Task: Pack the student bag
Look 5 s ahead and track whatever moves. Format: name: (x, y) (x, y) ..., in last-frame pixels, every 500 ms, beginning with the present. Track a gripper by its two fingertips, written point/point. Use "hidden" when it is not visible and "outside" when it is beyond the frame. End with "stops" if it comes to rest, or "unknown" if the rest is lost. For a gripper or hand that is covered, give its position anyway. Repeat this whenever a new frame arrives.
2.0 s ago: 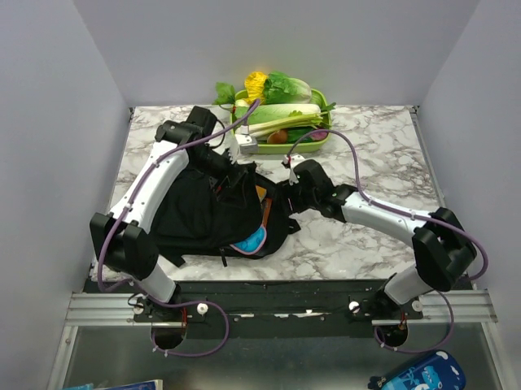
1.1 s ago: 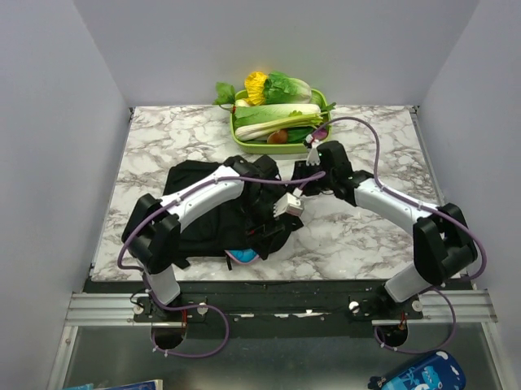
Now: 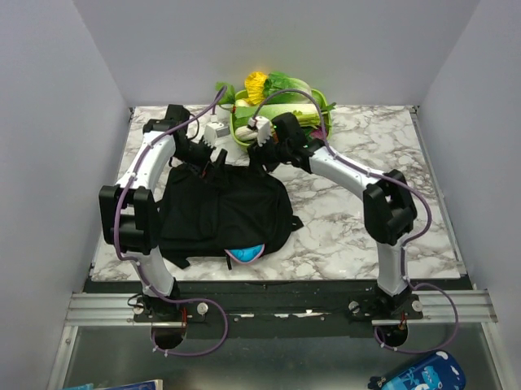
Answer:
robot's left gripper: (216, 174)/(229, 186) (225, 186)/(235, 204) (229, 199)/(238, 217) (234, 193)/(243, 211) (233, 195)/(242, 213) (234, 197)/(242, 215) (233, 199)/(241, 217) (236, 195)/(244, 214) (246, 185)/(253, 206) (247, 175)/(255, 196) (266, 172)/(274, 193)
robot's right gripper: (248, 171)/(256, 163) (274, 209)/(274, 209) (256, 266)/(256, 266) (242, 277)/(242, 277) (240, 245)/(240, 245) (241, 227)/(241, 227) (249, 219)/(249, 219) (290, 194)/(290, 194) (279, 202)/(279, 202) (271, 197)/(271, 197) (303, 174)/(303, 174)

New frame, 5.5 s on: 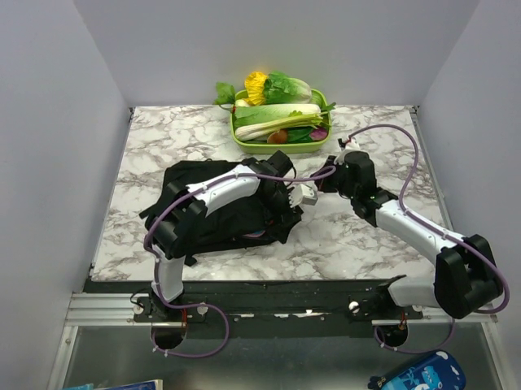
blue pencil case with pink trim: (251, 223) (251, 223) (251, 223) (242, 234) (236, 242) stops
robot's left gripper: (283, 222)/(285, 241) (288, 149)/(295, 175) (212, 165)/(228, 180) (205, 184)/(221, 199) (212, 153)/(227, 175) (222, 145)/(237, 165) (230, 172)/(245, 188) (224, 165)/(241, 183) (223, 170)/(240, 187) (217, 169)/(236, 182) (218, 169)/(237, 182)
robot's right gripper: (311, 176)/(311, 176) (283, 142)/(288, 140) (263, 172)/(274, 168) (280, 201)/(280, 201) (276, 205)/(293, 196) (270, 153)/(279, 149) (277, 145)/(277, 145) (264, 157)/(282, 150) (254, 174)/(263, 164) (253, 181)/(262, 171) (255, 179)/(259, 174)

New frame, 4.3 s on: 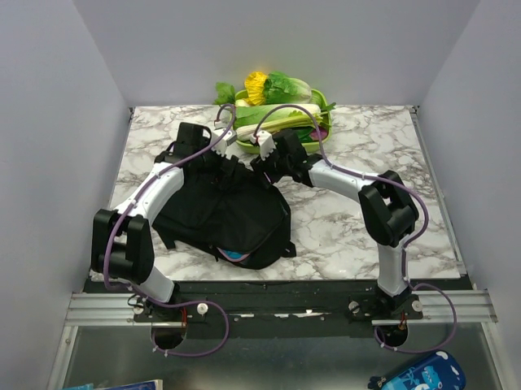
robot's left gripper: (216, 168)/(235, 181) (218, 170)/(237, 182) (217, 169)/(236, 182) (216, 170)/(235, 183) (216, 168)/(235, 181) (216, 166)/(235, 178) (215, 164)/(235, 177) (227, 163)/(245, 177) (238, 163)/(251, 175) (240, 165)/(251, 174) (243, 169)/(250, 175)
robot's right gripper: (254, 182)/(264, 171) (252, 184)/(262, 172) (259, 172)/(259, 171) (256, 173)/(268, 162) (249, 182)/(257, 168) (251, 185)/(254, 179) (256, 179)/(256, 179) (258, 178)/(258, 178) (260, 178)/(260, 178) (261, 178)/(261, 178) (259, 173)/(259, 173)

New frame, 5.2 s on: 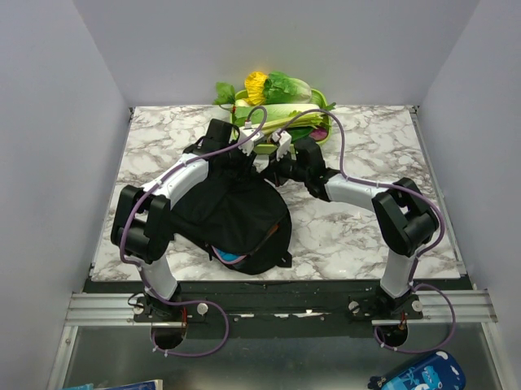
robot's left gripper: (243, 169)/(250, 175) (244, 169)/(249, 175) (243, 170)/(248, 174) (243, 169)/(248, 174) (243, 169)/(248, 174) (243, 169)/(248, 174) (243, 169)/(248, 174) (243, 169)/(248, 174) (243, 169)/(247, 174) (242, 170)/(247, 174) (247, 156)/(259, 171)
robot's right gripper: (260, 174)/(260, 174) (274, 173)/(274, 173) (270, 176)/(281, 169) (275, 182)/(284, 173) (272, 188)/(280, 177) (266, 190)/(273, 178) (264, 189)/(271, 177) (262, 186)/(268, 177) (262, 184)/(264, 181) (264, 179)/(264, 179) (273, 176)/(273, 176)

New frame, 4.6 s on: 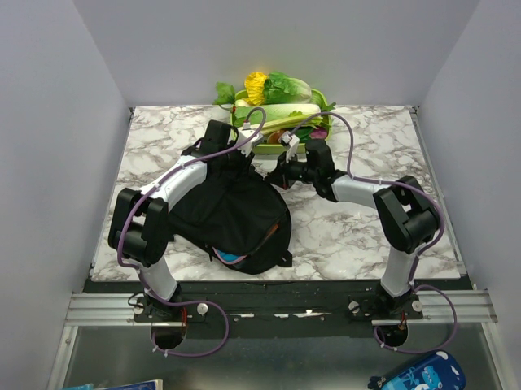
black backpack: (230, 217) (231, 216) (232, 215) (233, 214) (227, 211) (222, 215) (219, 223) (219, 223) (221, 223) (222, 223) (225, 223)
blue pencil case with pink trim: (230, 247) (230, 247) (230, 247) (232, 246) (245, 237) (257, 234) (263, 236) (263, 236) (263, 236) (263, 236) (266, 226)
robot's left gripper: (242, 170)/(247, 174) (253, 158)/(264, 173) (260, 176)/(263, 188) (264, 182)/(264, 182) (243, 169)/(243, 169) (226, 173)/(226, 173) (195, 185)/(199, 187) (238, 151)/(249, 170) (250, 162)/(256, 178) (256, 176)/(257, 180) (251, 171)/(251, 171)
robot's right gripper: (265, 179)/(265, 179) (272, 175)/(272, 175) (274, 177)/(274, 177) (277, 175)/(277, 175) (285, 168)/(285, 168) (287, 170)/(287, 170) (277, 165)/(277, 165) stops

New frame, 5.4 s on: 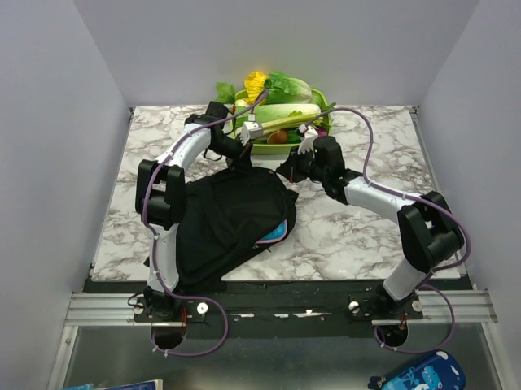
robot's left gripper: (251, 172)/(251, 172) (249, 169)/(254, 179) (266, 154)/(273, 166) (266, 159)/(271, 171) (264, 170)/(269, 180) (266, 164)/(270, 172) (267, 169)/(267, 169) (269, 171)/(272, 177) (270, 173)/(270, 173) stops
robot's right gripper: (279, 169)/(279, 169) (284, 166)/(284, 166) (282, 166)/(282, 166) (281, 167)/(281, 167) (280, 167)/(280, 167) (281, 168)/(281, 168) (282, 170)/(282, 170) (282, 170)/(282, 170) (288, 175)/(288, 175) (298, 185)/(298, 185) (302, 191)/(302, 191)

